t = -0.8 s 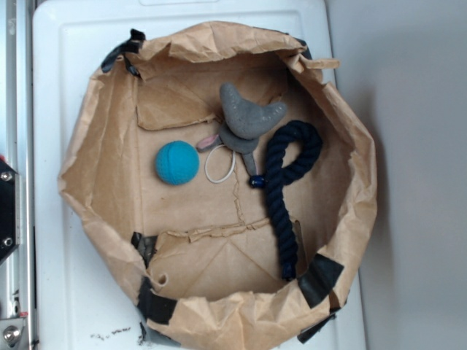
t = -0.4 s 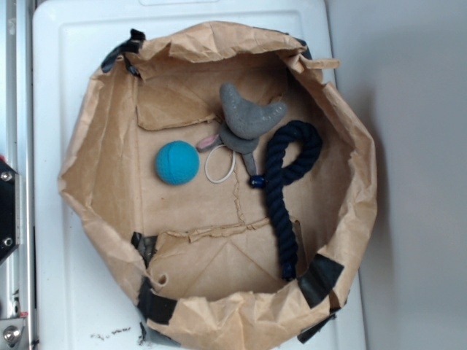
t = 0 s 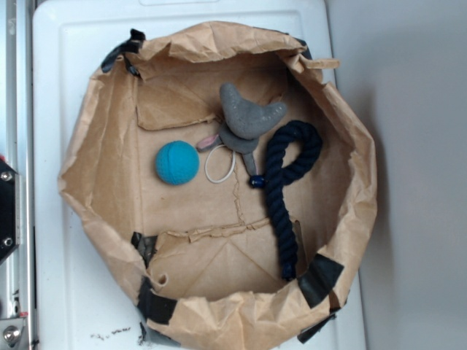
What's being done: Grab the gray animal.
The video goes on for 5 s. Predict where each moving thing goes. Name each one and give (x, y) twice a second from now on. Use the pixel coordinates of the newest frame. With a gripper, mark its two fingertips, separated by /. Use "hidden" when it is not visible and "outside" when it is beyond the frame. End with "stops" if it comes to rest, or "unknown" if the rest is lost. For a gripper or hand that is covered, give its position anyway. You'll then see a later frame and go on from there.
black robot gripper: outside (120, 208)/(157, 204) (193, 180)/(233, 179) (230, 166)/(271, 166) (219, 145)/(258, 137) (235, 113)/(273, 106) (252, 91)/(290, 91) (225, 91)/(263, 96) (205, 96)/(243, 101) (213, 98)/(251, 101) (239, 108)/(276, 111)

